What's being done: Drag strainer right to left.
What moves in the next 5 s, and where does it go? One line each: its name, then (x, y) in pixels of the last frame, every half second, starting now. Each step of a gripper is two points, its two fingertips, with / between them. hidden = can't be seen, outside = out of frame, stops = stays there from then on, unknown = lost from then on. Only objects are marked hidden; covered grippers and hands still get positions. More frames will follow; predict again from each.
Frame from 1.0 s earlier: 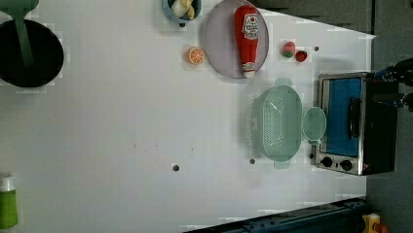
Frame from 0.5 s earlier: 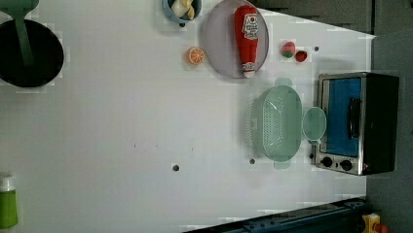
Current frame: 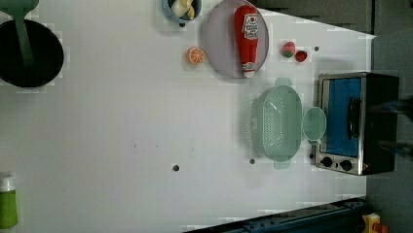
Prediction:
green oval strainer: (278, 124) (278, 124) (277, 124) (274, 124) (269, 124) (249, 122) (224, 124) (201, 129) (188, 129) (167, 127) (156, 129)
black robot gripper: (368, 109)/(376, 144) (297, 117)/(304, 145) (267, 116)/(271, 143) (262, 115)/(264, 143) (256, 114)/(257, 142) (233, 110)/(235, 139) (202, 113)/(207, 142) (176, 118)/(181, 148) (160, 117)/(166, 149) (140, 114)/(143, 149) (137, 114)/(142, 149)

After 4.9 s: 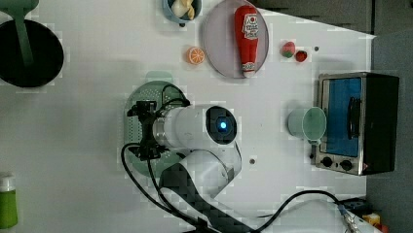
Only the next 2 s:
black robot gripper: (127, 114)/(129, 149) (169, 116)/(183, 149) (195, 117)/(215, 150) outside outside

